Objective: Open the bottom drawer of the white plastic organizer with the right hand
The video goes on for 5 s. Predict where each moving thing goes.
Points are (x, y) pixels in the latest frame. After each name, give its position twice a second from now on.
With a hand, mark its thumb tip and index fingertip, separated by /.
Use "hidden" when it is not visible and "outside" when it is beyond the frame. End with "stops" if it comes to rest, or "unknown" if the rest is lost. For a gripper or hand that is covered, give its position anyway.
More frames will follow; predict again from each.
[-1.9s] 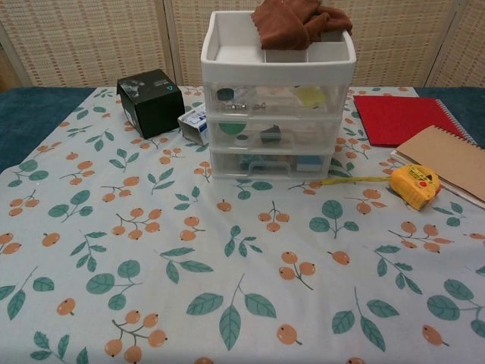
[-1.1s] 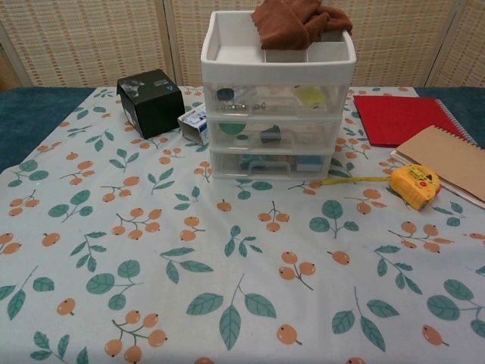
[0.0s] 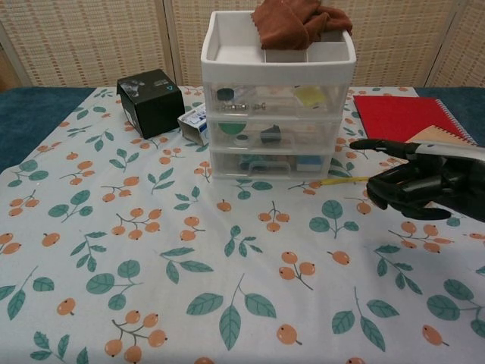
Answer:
clear plastic drawer: (271, 158) (271, 158) (271, 158) (271, 158) (271, 158) (271, 158) (271, 158) (270, 158) (269, 159) (269, 165) (269, 169)
green toy tank: (255, 162) (255, 162) (255, 162) (255, 162) (255, 162) (255, 162) (255, 162) (255, 162) (254, 163) (253, 168) (253, 171)
light blue block: (308, 162) (308, 162) (308, 162) (308, 162) (308, 162) (308, 162) (308, 162) (308, 163) (308, 164) (309, 170) (310, 173)
black and silver robot hand: (383, 208)/(350, 146) (324, 198)/(309, 161) (283, 192)/(281, 171) (268, 190)/(270, 172) (258, 191)/(258, 171) (254, 192)/(254, 170) (252, 194)/(253, 170) (252, 196)/(253, 171) (253, 197)/(250, 173) (254, 205)/(248, 180) (260, 212)/(253, 186)

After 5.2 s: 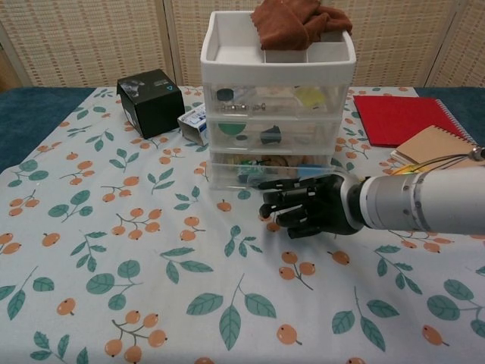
clear plastic drawer: (270, 169) (270, 169) (270, 169) (270, 173) (270, 179) (270, 188) stops
green toy tank: (253, 171) (253, 171) (253, 171) (252, 177) (251, 186) (249, 202) stops
fluffy beige plush keychain: (283, 160) (283, 160) (283, 160) (285, 164) (286, 171) (286, 186) stops
yellow binder clip: (236, 160) (236, 160) (236, 160) (235, 165) (233, 174) (231, 190) stops
light blue block: (311, 174) (311, 174) (311, 174) (312, 180) (313, 190) (316, 207) stops
black and silver robot hand: (264, 214)/(258, 187) (293, 194)/(279, 154) (305, 201)/(290, 162) (312, 212)/(293, 172) (318, 227)/(293, 184) (328, 249)/(295, 202) (334, 246)/(303, 195) (315, 195)/(270, 133) (284, 190)/(238, 153) (270, 187)/(228, 168) (271, 195)/(229, 180)

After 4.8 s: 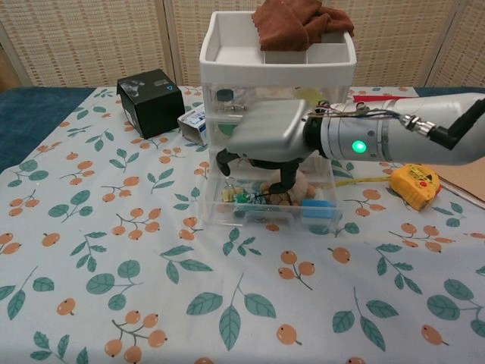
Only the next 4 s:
green toy tank: (250, 203) (250, 203) (250, 203) (253, 203) (246, 194) (260, 168) (315, 212) (308, 240) (304, 252)
black and silver robot hand: (269, 190)/(227, 174) (273, 202)/(230, 187) (271, 206)/(233, 194) (269, 206)/(235, 196) (262, 198)/(231, 185) (279, 173)/(245, 155) (339, 219)/(299, 196) (331, 243)/(289, 218) (425, 176)/(378, 113)

